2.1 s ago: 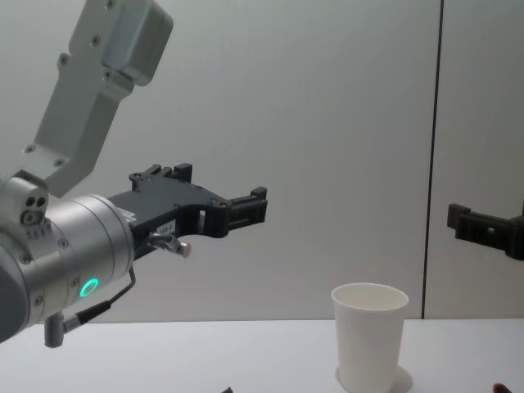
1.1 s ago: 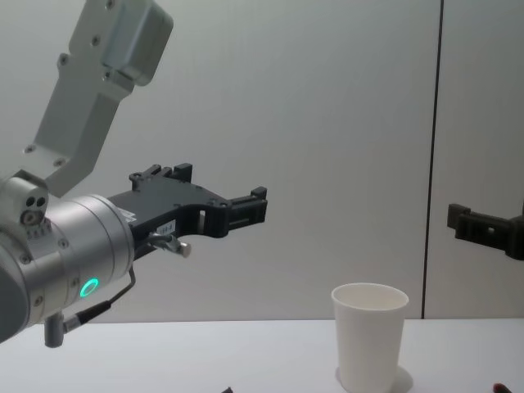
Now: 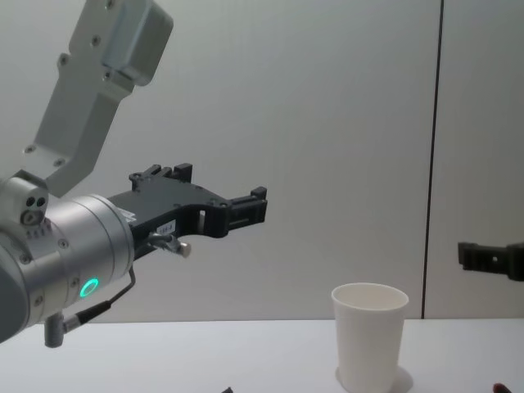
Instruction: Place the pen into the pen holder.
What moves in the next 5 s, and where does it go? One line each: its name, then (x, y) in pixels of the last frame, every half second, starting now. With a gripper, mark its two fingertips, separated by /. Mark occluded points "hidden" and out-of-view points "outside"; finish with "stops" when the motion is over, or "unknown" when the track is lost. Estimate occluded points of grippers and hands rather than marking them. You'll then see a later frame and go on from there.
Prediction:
right gripper: (463, 254)/(522, 249) (481, 286)/(522, 283) (500, 321)/(522, 320) (504, 337)/(522, 337) (499, 349)/(522, 349) (490, 359)/(522, 359) (484, 368)/(522, 368) (481, 378)/(522, 378) (484, 388)/(522, 384) (495, 386)/(513, 385) (489, 371)/(506, 368)

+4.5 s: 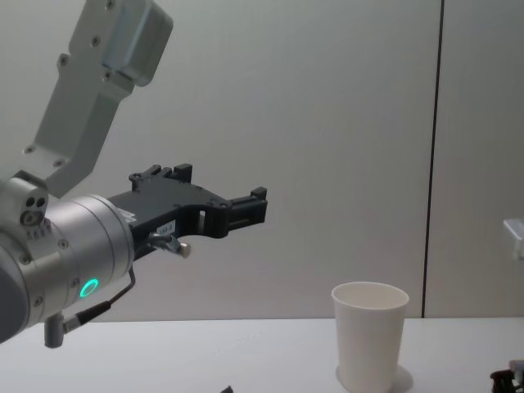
black marker with red ends: (503, 389) (505, 385) (507, 374) (499, 336) (479, 287) (445, 255) (411, 223) (380, 199) (371, 210) (370, 222) (369, 231)
right gripper: (495, 386)/(513, 385) (489, 371)/(506, 368) (482, 348)/(498, 346) (470, 299)/(485, 296) (450, 249)/(465, 247) (419, 219)/(434, 216) (389, 189)/(404, 186) (362, 167)/(377, 163) (353, 179)/(369, 175) (352, 191)/(367, 187) (351, 199)/(366, 195)

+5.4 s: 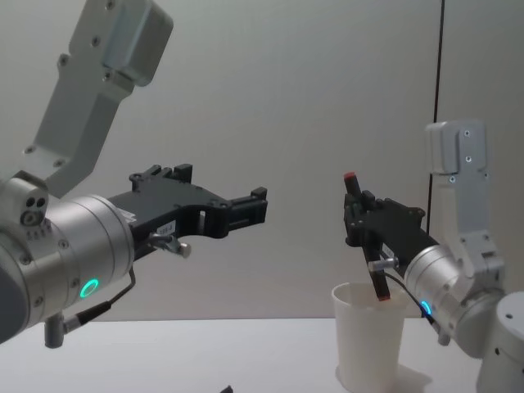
black marker with red ends: (367, 236) (355, 306) (351, 313) stops
left gripper: (185, 174)/(260, 199) (185, 174)/(260, 199) (185, 174)/(260, 199) (185, 174)/(260, 199) (185, 174)/(260, 199) (185, 174)/(260, 199) (185, 174)/(260, 199) (185, 174)/(260, 199) (185, 174)/(260, 199) (185, 174)/(260, 199) (173, 184)/(250, 206)
right gripper: (349, 205)/(365, 201) (337, 213)/(377, 205) (332, 220)/(393, 209) (361, 220)/(423, 209) (390, 220)/(453, 209) (421, 227)/(482, 218) (457, 247)/(508, 239) (489, 262)/(522, 255) (506, 267)/(522, 260) outside outside

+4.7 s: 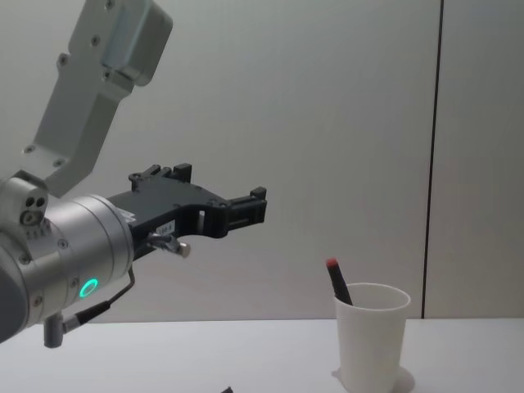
left gripper: (185, 174)/(260, 199) (166, 191)/(242, 211) (152, 221)/(230, 237) (148, 271)/(225, 285) (146, 318)/(222, 330) (151, 354)/(224, 367) (162, 379)/(233, 389) (172, 391)/(242, 391) (181, 391)/(250, 391) (187, 391)/(255, 391) (189, 391)/(254, 391)

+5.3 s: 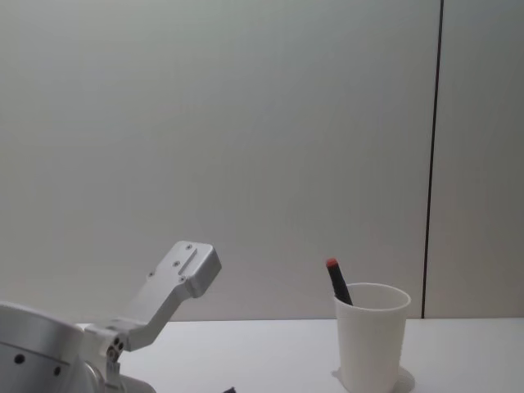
black and clear pen: (231, 391) (253, 391) (240, 374) (212, 330) (207, 273) (251, 221) (300, 200) (348, 198) (388, 207) (417, 212) (445, 218)
left gripper: (190, 391)/(253, 391) (210, 391)/(227, 391) (206, 379)/(215, 380) (191, 344)/(201, 348) (187, 294)/(200, 299) (224, 249)/(238, 254) (270, 228)/(284, 233) (315, 229)/(329, 235) (352, 237)/(366, 244) (378, 243)/(392, 250) (404, 249)/(419, 257)

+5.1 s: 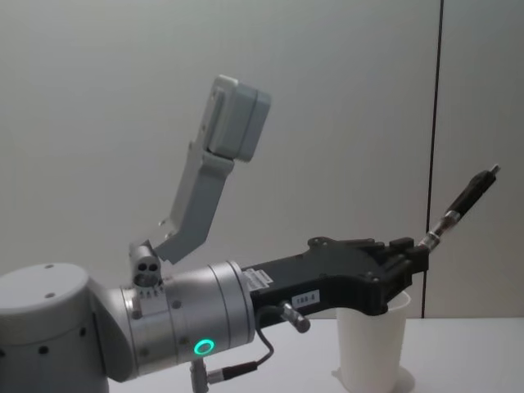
right gripper: outside outside outside outside outside outside outside (483, 190)/(518, 231) (474, 189)/(512, 232) (460, 188)/(501, 235) (446, 186)/(489, 237)

